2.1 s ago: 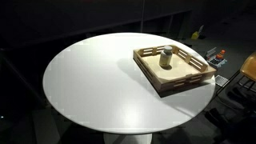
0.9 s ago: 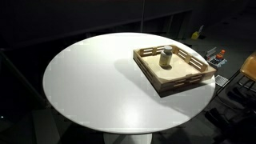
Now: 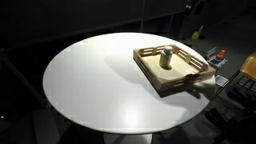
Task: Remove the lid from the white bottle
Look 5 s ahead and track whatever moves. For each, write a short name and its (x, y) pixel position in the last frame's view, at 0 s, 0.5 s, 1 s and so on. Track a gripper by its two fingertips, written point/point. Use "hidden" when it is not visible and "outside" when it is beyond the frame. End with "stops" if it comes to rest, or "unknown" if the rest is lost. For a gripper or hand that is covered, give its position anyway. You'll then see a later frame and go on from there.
black robot gripper: (186, 16)/(197, 14) (171, 33)/(184, 29) (168, 35)/(181, 31) (167, 39)/(179, 35) (164, 46)/(175, 42) (162, 49)/(172, 45) (161, 50)/(170, 46) (161, 50)/(168, 46) (161, 50)/(168, 46) stops

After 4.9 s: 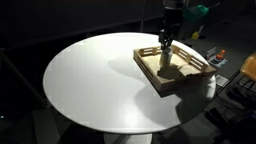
black robot gripper: (163, 50)/(169, 46) (164, 50)/(169, 47) (165, 48)/(169, 45) (165, 46)/(170, 43) (166, 48)/(170, 45) (166, 49)/(170, 46) (165, 50)/(169, 46) (166, 49)/(168, 45) (168, 48)/(168, 44) (169, 47)/(168, 44) (169, 47)/(168, 42)

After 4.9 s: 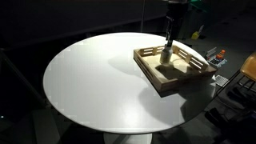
white bottle lid: (168, 46) (168, 46) (168, 46) (168, 46) (168, 46) (167, 45) (167, 43) (166, 42) (164, 42) (168, 52) (169, 59)
black robot gripper: (169, 47)/(168, 42) (171, 47)/(169, 41) (171, 49)/(169, 44) (171, 50)/(169, 45) (170, 49)/(168, 45) (169, 48)/(167, 44) (169, 46)/(167, 42) (168, 44)/(166, 41) (165, 45)/(164, 41) (169, 55)/(168, 51) (172, 55)/(171, 50)

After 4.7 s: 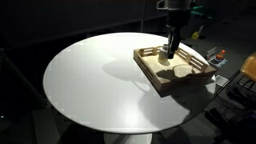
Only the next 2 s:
white bottle lid: (170, 55) (169, 61) (167, 66) (166, 70) (166, 70)
black robot gripper: (170, 59)/(169, 54) (173, 53)/(172, 48) (176, 48)/(175, 41) (178, 41)/(179, 35) (177, 29)/(188, 26)

